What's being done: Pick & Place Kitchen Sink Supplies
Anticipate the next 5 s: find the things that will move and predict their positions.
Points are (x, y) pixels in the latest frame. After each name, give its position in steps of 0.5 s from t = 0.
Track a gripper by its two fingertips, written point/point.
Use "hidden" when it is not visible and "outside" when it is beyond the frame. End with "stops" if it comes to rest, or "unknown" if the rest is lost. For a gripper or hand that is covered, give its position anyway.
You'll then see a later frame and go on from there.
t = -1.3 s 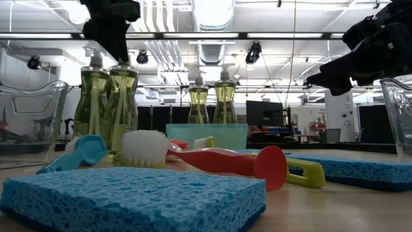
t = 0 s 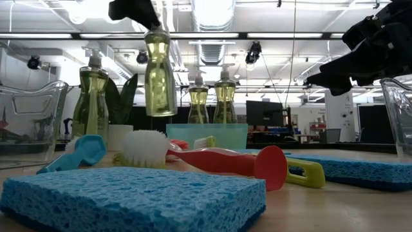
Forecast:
yellow soap pump bottle: (160, 70) (174, 88) (188, 107) (202, 125) stops
robot's left gripper: (155, 27)/(158, 24) (189, 31)/(191, 29) (200, 37)/(200, 37) (190, 52)/(193, 50) (173, 92)/(190, 86) (164, 100)/(181, 92) (159, 105)/(174, 95) (164, 104)/(178, 92) (176, 88)/(190, 77) (169, 71)/(181, 62) (166, 79)/(175, 70)

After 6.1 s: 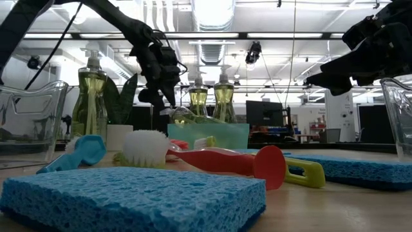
yellow soap pump bottle: (202, 125) (203, 126) (205, 126) (209, 122) (212, 118) (207, 127) (209, 131) (209, 131) (209, 131) (208, 131) (203, 124)
robot's left gripper: (163, 112)/(171, 105) (164, 112)/(166, 110) (166, 111)/(166, 111) (167, 92)/(167, 92) (183, 74)/(183, 74) (197, 55)/(197, 55) (180, 84)/(182, 83) (166, 112)/(173, 111) (166, 124)/(171, 126) (171, 125)/(171, 125) (170, 110)/(170, 110)

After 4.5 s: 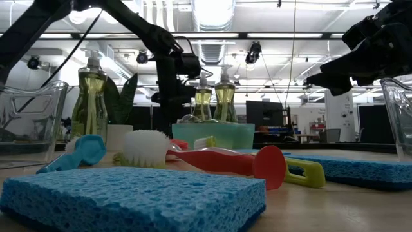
yellow soap pump bottle: (209, 131) (204, 125) (198, 113) (200, 105) (198, 102) stops
robot's left gripper: (170, 125)/(171, 126) (170, 112)/(170, 112) (176, 83)/(176, 83) (183, 66)/(183, 66) (188, 57)/(188, 57) (188, 54)/(188, 56) (187, 47)/(187, 52) (168, 36)/(169, 39) (113, 23)/(116, 20) (91, 34)/(95, 31) (71, 51)/(80, 47)

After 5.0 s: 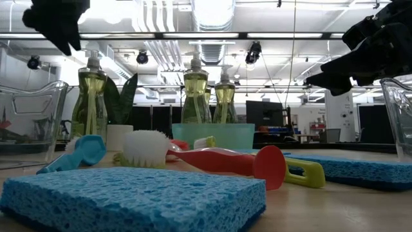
yellow soap pump bottle: (90, 106) (90, 106) (90, 106) (90, 106) (92, 106) (93, 106) (93, 106) (102, 100) (110, 94) (124, 85) (137, 78)
robot's left gripper: (72, 52)/(81, 48) (67, 77)/(77, 74) (69, 89)/(79, 88) (77, 84)/(88, 82) (78, 96)/(91, 95) (83, 90)/(99, 89) (90, 83)/(106, 83) (96, 83)/(110, 83) (103, 77)/(114, 76) (117, 65)/(127, 62) (129, 56)/(139, 51)

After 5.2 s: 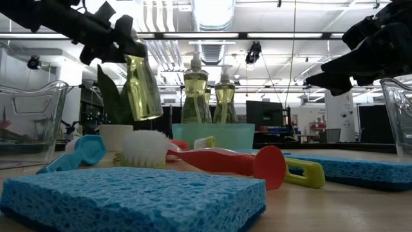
yellow soap pump bottle: (196, 103) (196, 103) (196, 103) (198, 103) (203, 102) stops
yellow soap pump bottle: (141, 76) (158, 77) (180, 80) (195, 87) (196, 86) (196, 80) (195, 85) (193, 93) (192, 104) (193, 108) (193, 108)
robot's left gripper: (134, 54)/(143, 49) (153, 55)/(161, 52) (176, 61)/(184, 58) (193, 71)/(201, 68) (193, 70)/(200, 67) (192, 65)/(198, 62) (190, 68)/(195, 65) (188, 74)/(192, 70) (192, 90)/(195, 87) (189, 91)/(195, 86) (180, 67)/(185, 61)

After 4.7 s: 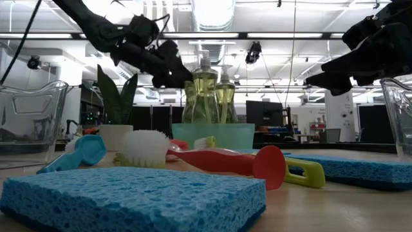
robot's left gripper: (188, 82)/(193, 77) (174, 58)/(178, 47) (181, 10)/outside outside (157, 4)/outside (132, 23)/(129, 19) (111, 51)/(111, 51) (108, 62)/(108, 62) stops
robot's right gripper: (320, 69)/(306, 81) (320, 68)/(306, 81) (320, 68)/(306, 81) (320, 69)/(306, 81) (320, 68)/(306, 81) (318, 48)/(304, 67) (318, 16)/(304, 40) (316, 20)/(301, 48) (314, 11)/(300, 41) (291, 15)/(285, 42) (268, 62)/(277, 84)

